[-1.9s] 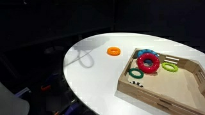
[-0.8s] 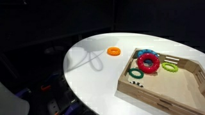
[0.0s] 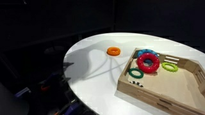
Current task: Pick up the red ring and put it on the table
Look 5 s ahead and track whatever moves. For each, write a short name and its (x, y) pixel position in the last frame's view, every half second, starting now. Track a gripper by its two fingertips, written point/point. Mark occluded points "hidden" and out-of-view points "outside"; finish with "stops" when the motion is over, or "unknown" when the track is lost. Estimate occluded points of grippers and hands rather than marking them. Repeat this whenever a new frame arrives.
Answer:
gripper: outside (108, 3)/(108, 0) (109, 4)/(109, 0) (113, 2)/outside (129, 3)/(125, 1) (146, 16)/(138, 14) (150, 32)/(142, 28) (152, 34)/(144, 30) (152, 39)/(144, 34) (150, 50)/(143, 44) (153, 58)/(147, 50)

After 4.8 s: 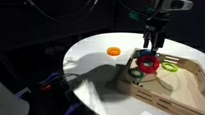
red ring: (148, 63) (149, 62) (150, 61) (149, 54) (145, 45) (136, 39) (126, 39) (121, 42) (117, 45) (114, 47) (112, 49)
gripper: (152, 55)/(145, 48) (154, 60)/(148, 54) (153, 59)/(151, 56) (153, 52)/(151, 50) (149, 41)/(147, 39) (138, 35)/(137, 33) (128, 37)/(126, 35) (121, 40)/(120, 38) (117, 43)/(116, 42) (117, 44)/(115, 41) (119, 44)/(115, 39)

